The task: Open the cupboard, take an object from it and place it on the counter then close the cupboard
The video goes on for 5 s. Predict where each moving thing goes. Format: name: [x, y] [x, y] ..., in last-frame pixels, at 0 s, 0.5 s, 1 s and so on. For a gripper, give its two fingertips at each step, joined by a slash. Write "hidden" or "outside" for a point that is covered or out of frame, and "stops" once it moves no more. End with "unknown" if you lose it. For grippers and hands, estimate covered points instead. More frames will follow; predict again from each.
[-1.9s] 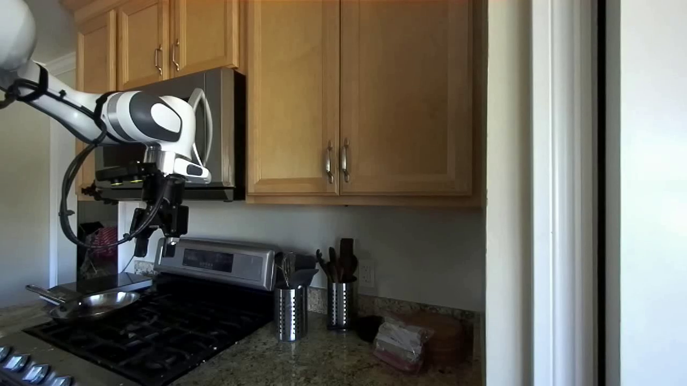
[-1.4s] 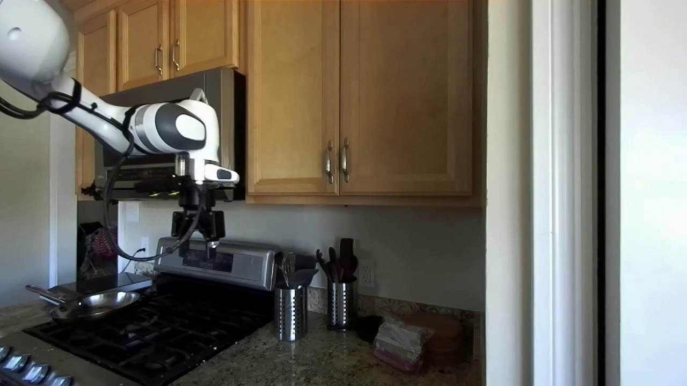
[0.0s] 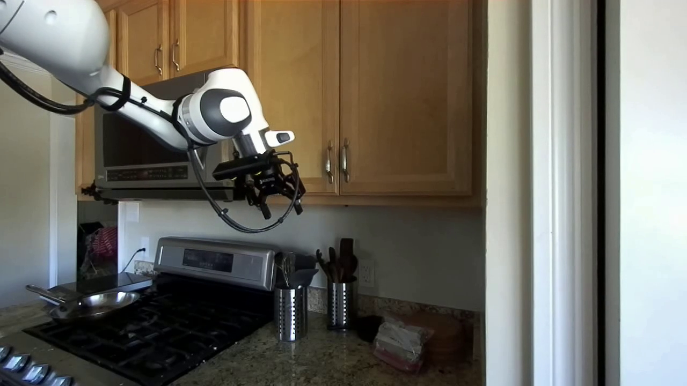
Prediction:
gripper: [300, 212]/[271, 217] [323, 175]/[295, 183] [350, 162]/[323, 171] [361, 167]/[336, 172] [363, 166]/[344, 168] [351, 169]/[344, 170] [349, 169]/[345, 170] [346, 168]/[342, 168] [343, 166]/[339, 166] [342, 163]/[339, 164] [355, 156]/[352, 157]

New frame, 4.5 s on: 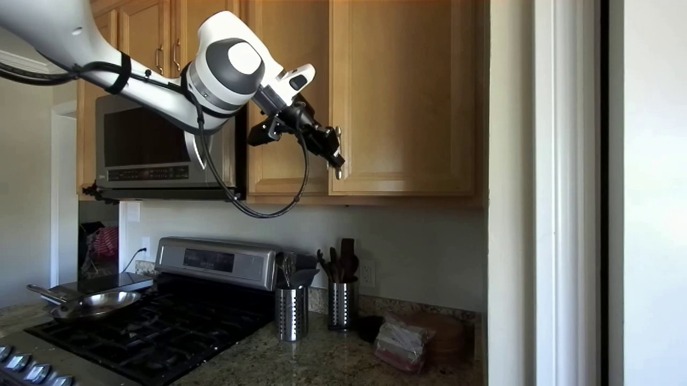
wooden cupboard door: [403, 96] [407, 96] [409, 96] [409, 96] [415, 96] [419, 96] stops
gripper: [342, 164]/[339, 164] [353, 157]/[350, 157] [366, 149]/[359, 153] [354, 173]/[341, 183] [278, 207]/[264, 220] [284, 208]/[275, 215] [336, 210]/[330, 212] [365, 196]/[345, 197] [367, 179]/[339, 179] [370, 171]/[341, 172] [378, 144]/[349, 148]

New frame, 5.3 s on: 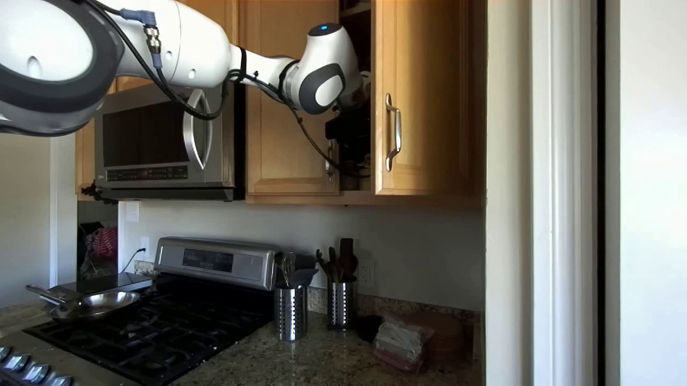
gripper: [383, 147]/[355, 152] [389, 134]/[361, 143] [388, 136]/[362, 148] [390, 143]/[365, 158] [382, 150]/[366, 161] [375, 159]/[369, 164] [378, 156]/[376, 157] [377, 153]/[376, 154] [376, 145]/[374, 146] [387, 133]/[385, 134] [386, 132]/[384, 133]

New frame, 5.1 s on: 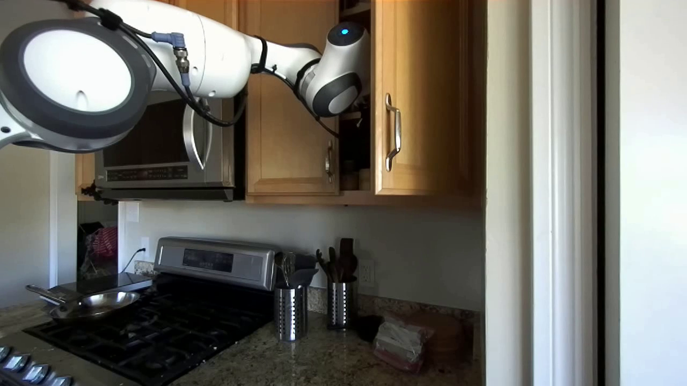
gripper: [385, 133]/[383, 134] [379, 144]/[375, 146] [383, 120]/[365, 130] [390, 107]/[363, 125] [388, 116]/[362, 134] [384, 125]/[361, 144] [387, 133]/[366, 153] [392, 137]/[372, 157] [393, 138]/[382, 150] stops

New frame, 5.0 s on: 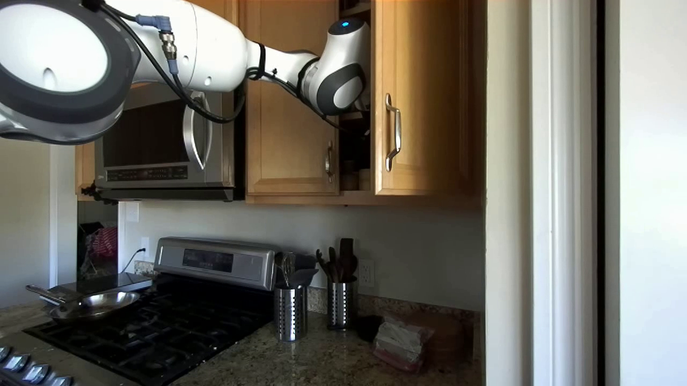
wooden cupboard door: [424, 96] [424, 96] [424, 96] [429, 96] [435, 96] [441, 96] stops
small yellow, white and teal packet: hidden hidden hidden hidden hidden [378, 153] [365, 184] [352, 214] [341, 245] [341, 281] [333, 318]
gripper: [397, 138]/[383, 154] [395, 150]/[390, 155] [394, 149]/[393, 150] [397, 139]/[396, 141] [394, 122]/[392, 124] [370, 139]/[368, 140] [354, 167]/[351, 167] [343, 209]/[341, 209] [340, 231]/[338, 231] [340, 265]/[338, 265] [335, 302]/[333, 301]

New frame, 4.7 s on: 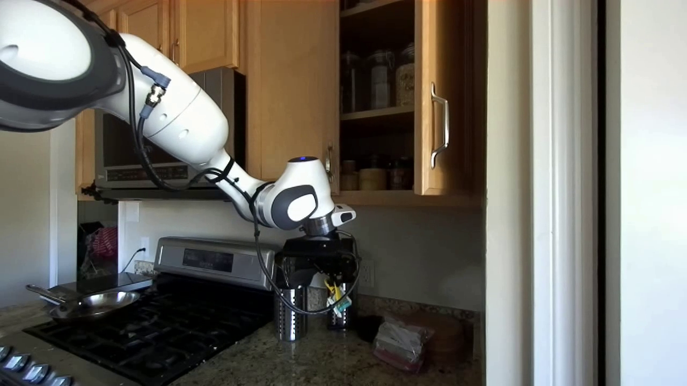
small yellow, white and teal packet: [339, 300] [328, 334] [315, 360] [306, 376] stops
gripper: [338, 284]/[336, 284] [329, 317]/[327, 317] [314, 346]/[312, 346] [310, 357]/[304, 357] [324, 321]/[304, 320] [335, 265]/[307, 265] [349, 207]/[319, 207] [367, 157]/[335, 161] [368, 141]/[335, 146] [369, 118]/[333, 126] [367, 79]/[325, 90]

